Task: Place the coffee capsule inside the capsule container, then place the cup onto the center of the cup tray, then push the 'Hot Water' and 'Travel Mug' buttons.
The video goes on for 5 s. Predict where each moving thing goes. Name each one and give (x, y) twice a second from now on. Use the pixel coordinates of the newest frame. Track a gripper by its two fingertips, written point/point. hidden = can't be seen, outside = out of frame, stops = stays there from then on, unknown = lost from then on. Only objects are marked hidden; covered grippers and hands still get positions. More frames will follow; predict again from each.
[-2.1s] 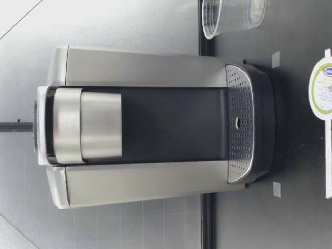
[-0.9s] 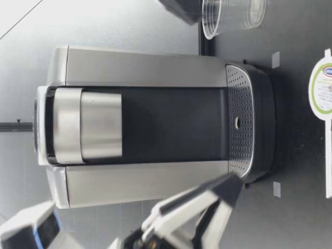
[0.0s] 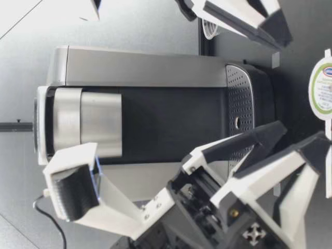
white coffee capsule: (324, 88) (324, 88) (324, 88) (324, 88) (324, 88) (324, 89) (314, 108) (304, 125) (300, 130) (299, 128) (295, 124)
silver coffee machine lid with handle: (59, 126) (59, 126) (59, 126) (59, 126) (59, 126) (59, 126) (59, 126) (59, 126) (58, 126) (54, 126) (37, 126)
left gripper: (284, 126)/(329, 136) (296, 114)/(331, 119) (305, 102)/(331, 106) (320, 89)/(331, 92) (325, 82)/(331, 83) (325, 78)/(331, 78) (305, 96)/(323, 100) (286, 112)/(309, 120) (280, 115)/(302, 124) (279, 114)/(301, 123) (275, 111)/(297, 119)
right gripper: (281, 50)/(290, 44) (297, 57)/(306, 51) (306, 59)/(314, 54) (313, 66)/(321, 61) (315, 65)/(323, 59) (315, 65)/(323, 59) (207, 77)/(213, 74) (106, 99)/(110, 99) (69, 113)/(73, 114) (43, 115)/(46, 115) (0, 114)/(0, 115)

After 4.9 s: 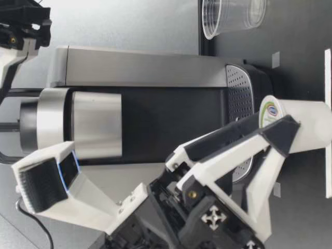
white coffee capsule: (295, 125) (293, 122) (288, 117) (165, 99) (27, 114) (16, 125) (32, 123) (40, 123) (47, 123) (56, 124) (57, 125)
silver coffee machine lid with handle: (40, 126) (26, 126) (18, 126) stops
left gripper: (276, 112)/(298, 120) (273, 108)/(295, 116) (268, 105)/(289, 113) (135, 90)/(154, 97) (0, 109)/(18, 118) (0, 121)/(19, 126) (16, 116)/(42, 121) (25, 114)/(52, 120) (34, 116)/(63, 121) (26, 117)/(62, 120) (20, 123)/(56, 126)
right gripper: (0, 114)/(0, 115) (0, 112)/(0, 114) (4, 106)/(8, 108) (1, 89)/(1, 91) (0, 58)/(0, 60) (0, 51)/(0, 52) stops

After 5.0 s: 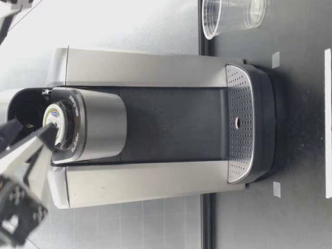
white coffee capsule: (57, 125) (57, 125) (59, 125) (68, 125) hidden hidden hidden hidden hidden hidden hidden
silver coffee machine lid with handle: (18, 126) (18, 126) (19, 126) (23, 126) (38, 126) (48, 126) (56, 126) stops
left gripper: (20, 123)/(56, 126) (38, 161)/(59, 168) (62, 195)/(75, 207) (57, 204)/(67, 219) (57, 206)/(67, 222) (61, 206)/(71, 222) (67, 207)/(77, 223) (77, 209)/(87, 224) (88, 212)/(98, 226) (98, 215)/(107, 228) (102, 216)/(111, 229)
right gripper: (0, 52)/(0, 53) (0, 67)/(3, 69) (14, 89)/(18, 90) (6, 94)/(10, 94) (1, 90)/(3, 91) (7, 96)/(10, 97) (22, 75)/(26, 76) outside outside outside outside

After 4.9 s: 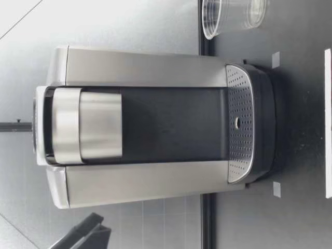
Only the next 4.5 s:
clear plastic cup: (233, 10) (233, 10) (231, 10) (223, 36) (213, 79) (206, 116) (208, 119) (208, 121) (211, 121) (213, 120)
left gripper: (101, 216)/(110, 229) (104, 217)/(114, 230) (106, 218)/(116, 231) (108, 219)/(118, 232) (110, 220)/(121, 234) (113, 221)/(124, 236) (112, 223)/(121, 240) stops
right gripper: outside outside outside outside outside (183, 89)/(187, 86) (186, 93)/(190, 89) (184, 94)/(189, 89) (177, 88)/(187, 81) (171, 84)/(185, 74)

